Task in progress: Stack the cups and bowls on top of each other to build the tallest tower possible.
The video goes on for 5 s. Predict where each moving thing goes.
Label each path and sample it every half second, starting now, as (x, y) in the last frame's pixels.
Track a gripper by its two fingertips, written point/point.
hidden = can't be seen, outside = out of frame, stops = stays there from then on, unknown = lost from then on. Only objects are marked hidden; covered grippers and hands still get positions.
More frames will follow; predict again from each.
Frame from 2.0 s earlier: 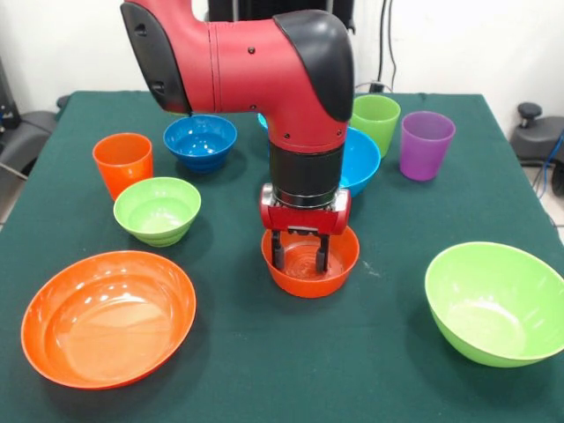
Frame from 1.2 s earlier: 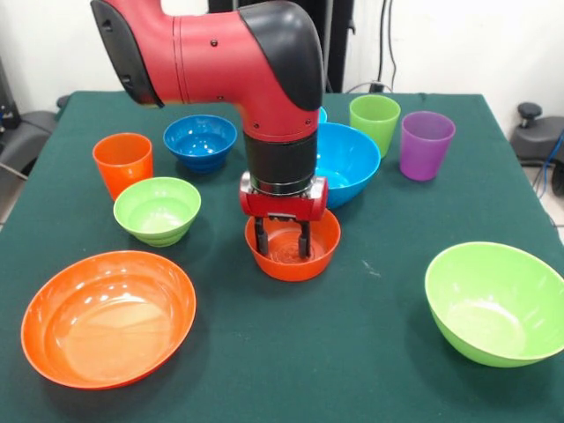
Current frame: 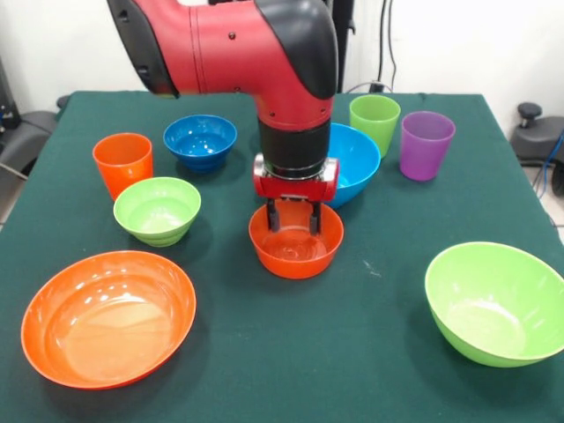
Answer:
small orange bowl: (296, 239) (293, 235) (293, 235) (293, 235) (309, 217) (324, 222) (314, 227) stops
gripper: (313, 234)/(284, 232) (311, 211)/(281, 208) (312, 205)/(281, 202) (317, 207)/(287, 205) (335, 211)/(305, 209) (356, 209)/(326, 208) (373, 206)/(343, 207) (378, 204)/(347, 205) (376, 200)/(343, 200) (375, 198)/(340, 198) (375, 197)/(340, 196)

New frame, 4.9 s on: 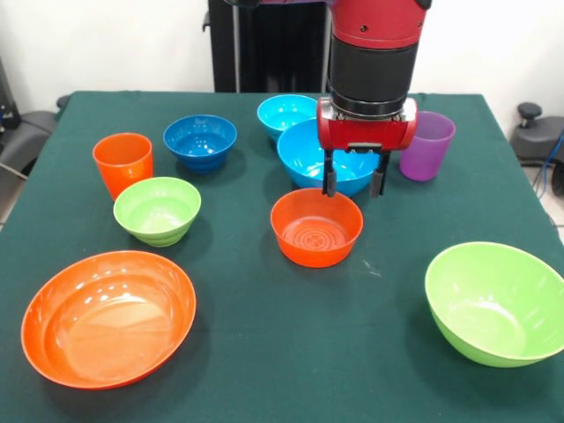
gripper: (375, 197)/(340, 196) (375, 197)/(340, 196) (375, 197)/(340, 197) (376, 197)/(341, 197) (413, 192)/(378, 192) (504, 184)/(467, 184) (539, 184)/(498, 176) (500, 205)/(463, 188) (448, 231)/(416, 211) (404, 250)/(376, 230) (371, 255)/(345, 233)

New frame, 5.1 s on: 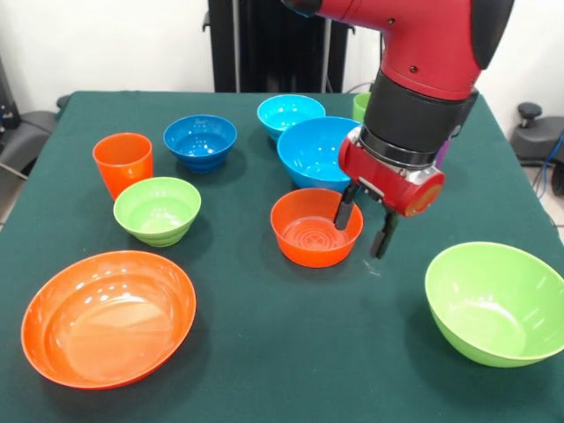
gripper: (371, 255)/(344, 234) (384, 255)/(356, 234) (383, 260)/(354, 239) (358, 269)/(331, 248) (359, 273)/(333, 252) (360, 273)/(333, 252) (362, 263)/(334, 243) (348, 256)/(321, 237) (337, 259)/(309, 240) (339, 260)/(311, 241) (332, 253)/(306, 234)

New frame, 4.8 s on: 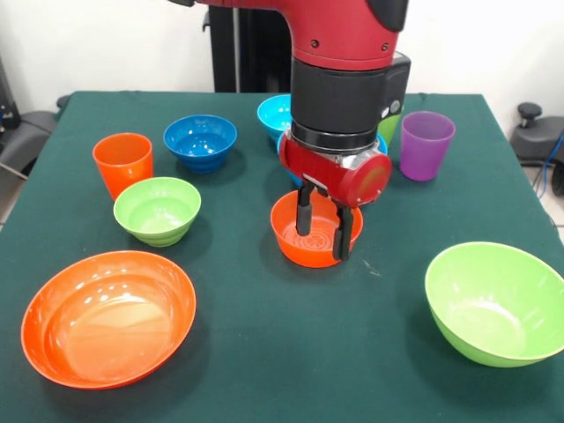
gripper: (336, 258)/(308, 239) (317, 234)/(290, 215) (311, 229)/(282, 211) (330, 229)/(298, 213) (359, 190)/(327, 177) (399, 134)/(366, 124) (475, 103)/(440, 97) (486, 95)/(454, 90) (453, 105)/(422, 98) (430, 117)/(401, 109) (427, 122)/(398, 113)

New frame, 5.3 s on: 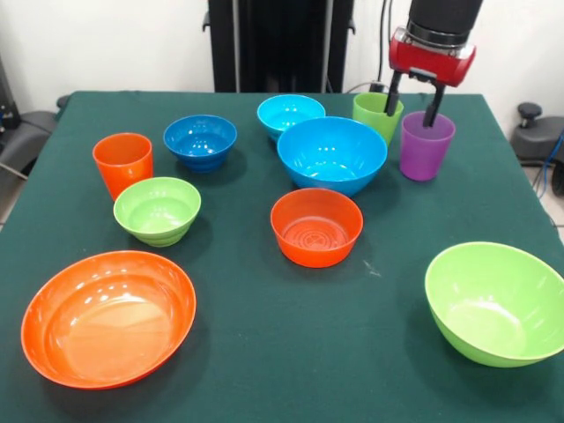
green cup: (376, 123) (376, 123) (376, 123) (376, 123) (376, 123) (376, 123) (374, 123) (369, 121) (368, 120) stops
gripper: (425, 127)/(397, 118) (432, 131)/(405, 122) (435, 134)/(408, 125) (436, 132)/(410, 123) (432, 132)/(405, 123) (431, 133)/(404, 124) (428, 130)/(401, 121) (420, 123)/(395, 114) (420, 122)/(394, 112) (418, 122)/(393, 113) (417, 126)/(392, 117)

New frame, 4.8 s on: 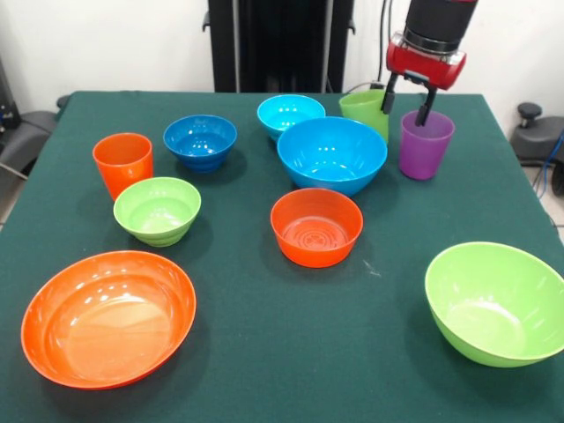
green cup: (367, 119) (361, 115) (352, 107) (352, 103) (359, 101) (368, 101) (381, 101) (390, 100) (389, 100) hidden hidden
purple cup: (425, 145) (425, 145) (423, 142) (423, 142) (423, 145) (424, 145) (434, 148) (441, 145) (414, 116) (387, 126) (377, 187)
gripper: (417, 125)/(392, 115) (414, 128)/(389, 119) (411, 130)/(387, 120) (411, 133)/(387, 123) (423, 144)/(398, 135) (426, 147)/(401, 138) (413, 142)/(412, 142) (419, 138)/(419, 138) (392, 103)/(392, 103) (356, 117)/(356, 117) (346, 193)/(346, 193)

